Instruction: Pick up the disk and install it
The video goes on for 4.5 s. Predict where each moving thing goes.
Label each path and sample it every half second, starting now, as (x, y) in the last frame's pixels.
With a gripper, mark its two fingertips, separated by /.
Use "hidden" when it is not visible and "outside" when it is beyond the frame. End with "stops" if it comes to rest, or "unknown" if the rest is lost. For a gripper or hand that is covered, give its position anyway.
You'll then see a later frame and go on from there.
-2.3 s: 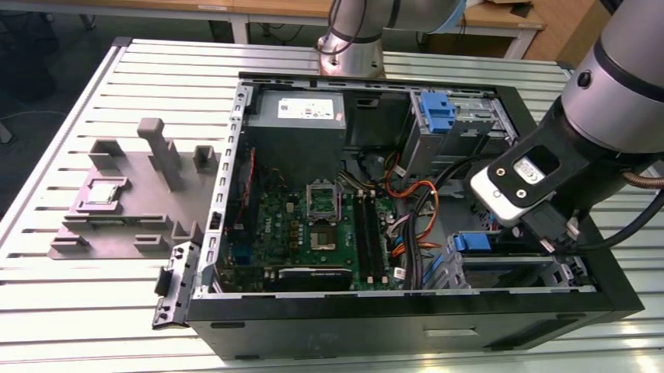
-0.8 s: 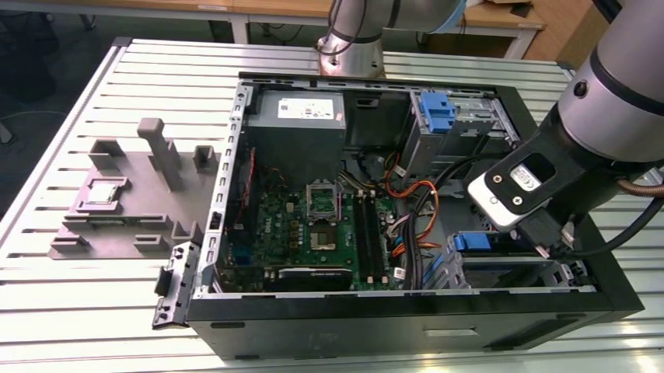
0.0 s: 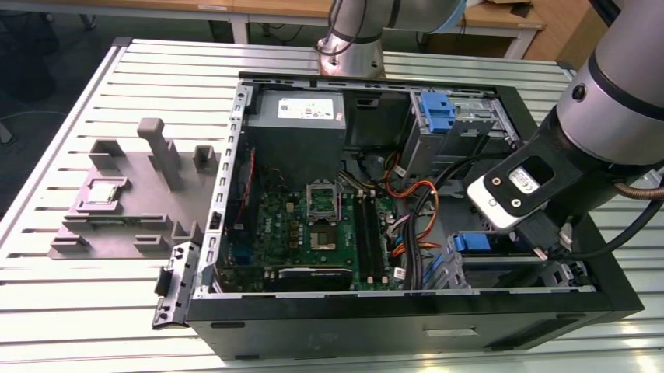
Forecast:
black robot gripper: (494, 247)/(503, 248) (495, 246)/(504, 247) (496, 244)/(505, 245) (498, 240)/(507, 241) (502, 239)/(511, 240) (502, 239)/(511, 240) (500, 240)/(509, 241) (502, 237)/(512, 238) (505, 234)/(514, 235) (506, 232)/(516, 233)

